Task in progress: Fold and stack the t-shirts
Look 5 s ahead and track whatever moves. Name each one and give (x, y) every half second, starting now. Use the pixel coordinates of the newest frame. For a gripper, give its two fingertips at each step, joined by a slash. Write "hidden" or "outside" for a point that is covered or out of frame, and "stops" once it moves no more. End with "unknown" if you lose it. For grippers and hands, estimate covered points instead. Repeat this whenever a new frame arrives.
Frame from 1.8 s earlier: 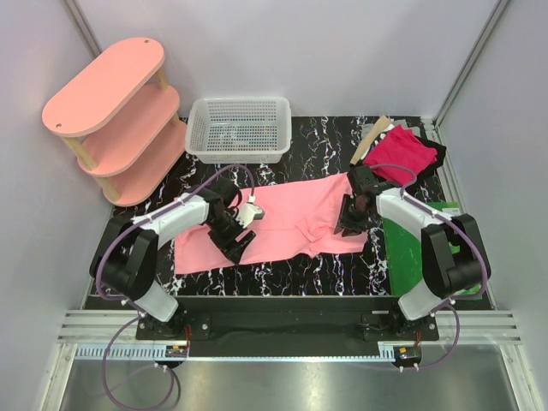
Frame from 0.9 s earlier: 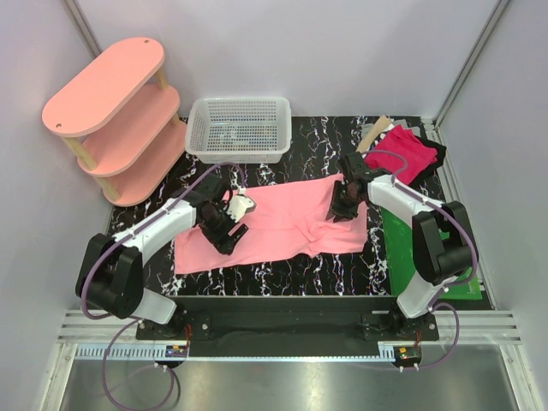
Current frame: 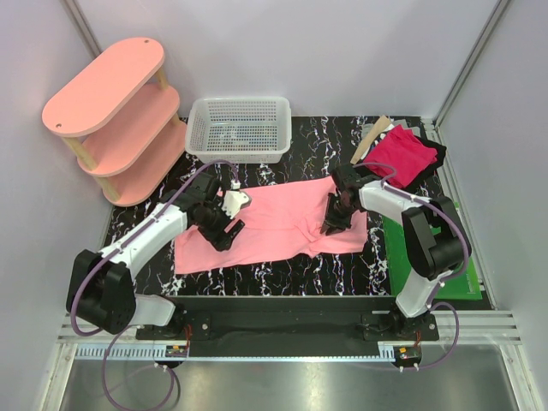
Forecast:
robot's left gripper: (215, 232)/(229, 248) (215, 230)/(229, 246) (215, 232)/(229, 248) (203, 237)/(218, 255) (177, 253)/(193, 268) (174, 254)/(191, 268) (171, 257)/(188, 272) (170, 262)/(187, 276) (176, 264)/(180, 267) (177, 263)/(177, 263) (177, 263)/(177, 263)
robot's right gripper: (322, 232)/(326, 233) (322, 233)/(326, 234) (322, 234)/(322, 234) (321, 232)/(338, 236) (342, 257)/(355, 263) (348, 248)/(371, 264) (350, 245)/(367, 256) (351, 248)/(360, 253) (351, 248)/(355, 251) (352, 250)/(355, 252) (353, 253)/(364, 260)

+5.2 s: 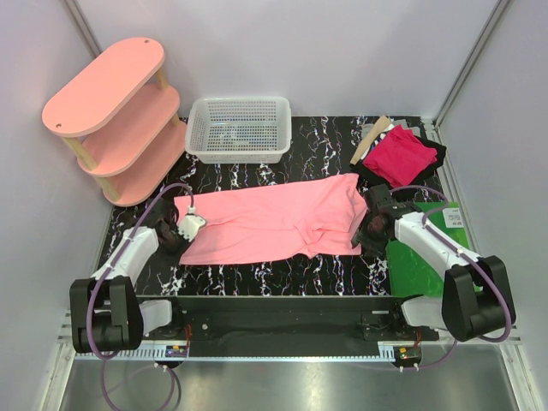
robot's right gripper: (354, 247)/(365, 253) (357, 247)/(366, 253) (355, 251)/(358, 252) (355, 248)/(355, 248) (352, 252)/(361, 257) (353, 250)/(358, 252) (353, 250)/(353, 250) (351, 253)/(359, 257) (354, 254)/(359, 257) (354, 251)/(354, 251) (357, 260)/(357, 260)

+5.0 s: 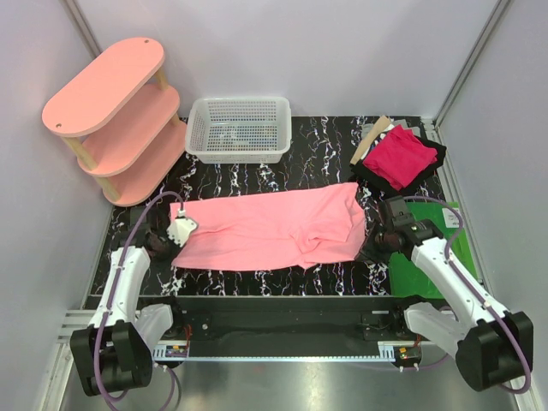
robot's left gripper: (169, 265)/(169, 265) (167, 252)/(167, 252) (174, 222)/(174, 223) (154, 210)/(176, 223) (173, 209)/(194, 225) (161, 231)/(185, 242) (173, 239)/(178, 241) (173, 230)/(179, 232) (173, 232)/(180, 234) (168, 232)/(180, 236) (174, 236)/(174, 236)
robot's right gripper: (357, 258)/(357, 258) (358, 263)/(358, 263) (350, 219)/(350, 219) (346, 201)/(358, 209) (324, 211)/(343, 216) (319, 223)/(337, 224) (318, 222)/(333, 223) (318, 223)/(332, 223) (320, 225)/(331, 225) stops

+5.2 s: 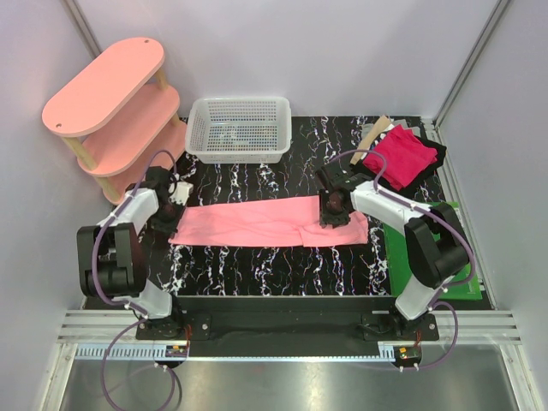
light pink t-shirt: (273, 223) (274, 220) (271, 223) (268, 223) (268, 223) (268, 223) (267, 224) (264, 224) (262, 224) stops
robot's left gripper: (173, 236)/(173, 236) (171, 244)/(171, 244) (165, 255)/(165, 255) (150, 218)/(166, 223) (189, 228)/(200, 233) (183, 236)/(193, 240) (181, 241)/(191, 244) (179, 241)/(188, 244) (176, 241)/(186, 245) stops
robot's right gripper: (324, 226)/(333, 226) (327, 212)/(334, 213) (324, 212)/(333, 213) (322, 198)/(340, 200) (301, 227)/(317, 222) (301, 236)/(314, 230) (300, 236)/(311, 231) (301, 232)/(304, 231) (300, 214)/(303, 212) (298, 208)/(312, 203) (288, 227)/(301, 221)

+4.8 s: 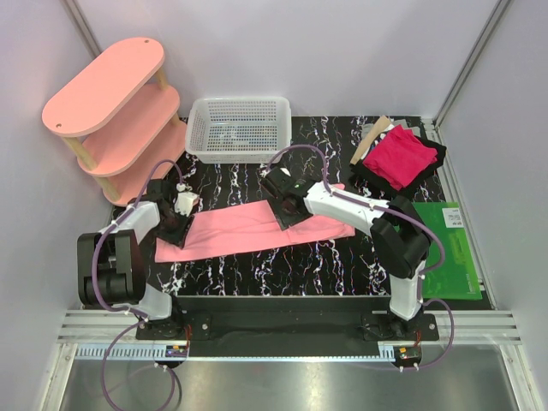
robot's right gripper: (288, 226)/(301, 219) (287, 230)/(299, 224) (291, 239)/(295, 237) (292, 230)/(295, 229) (299, 206)/(301, 205) (291, 196)/(307, 190) (310, 204)/(327, 200) (309, 220)/(322, 216) (314, 219)/(314, 219) (318, 207)/(318, 207) (315, 198)/(322, 197)

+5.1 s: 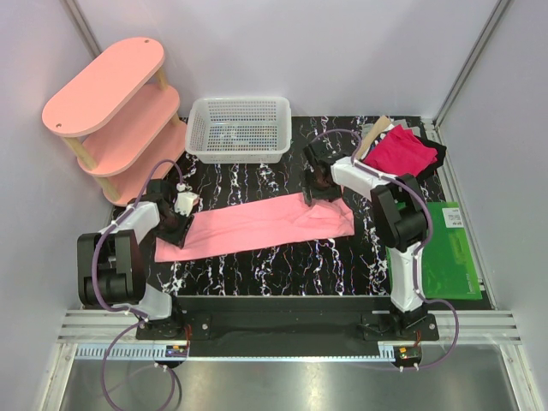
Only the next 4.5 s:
light pink t-shirt: (258, 224) (258, 224) (256, 225) (252, 225) (248, 225) (248, 225) (249, 225) (256, 218) (265, 209) (273, 201)
robot's left gripper: (173, 242)/(182, 246) (173, 242)/(182, 246) (169, 242)/(178, 247) (167, 247)/(176, 251) (169, 226)/(186, 233) (166, 228)/(183, 234) (162, 231)/(179, 238) (161, 235)/(178, 242) (162, 238)/(178, 245) (144, 232)/(164, 236)
robot's right gripper: (311, 203)/(329, 201) (329, 189)/(354, 190) (321, 229)/(344, 233) (329, 203)/(351, 209) (341, 190)/(364, 195) (302, 199)/(327, 199) (299, 205)/(322, 207) (318, 177)/(340, 180) (328, 162)/(352, 164) (269, 169)/(296, 159)

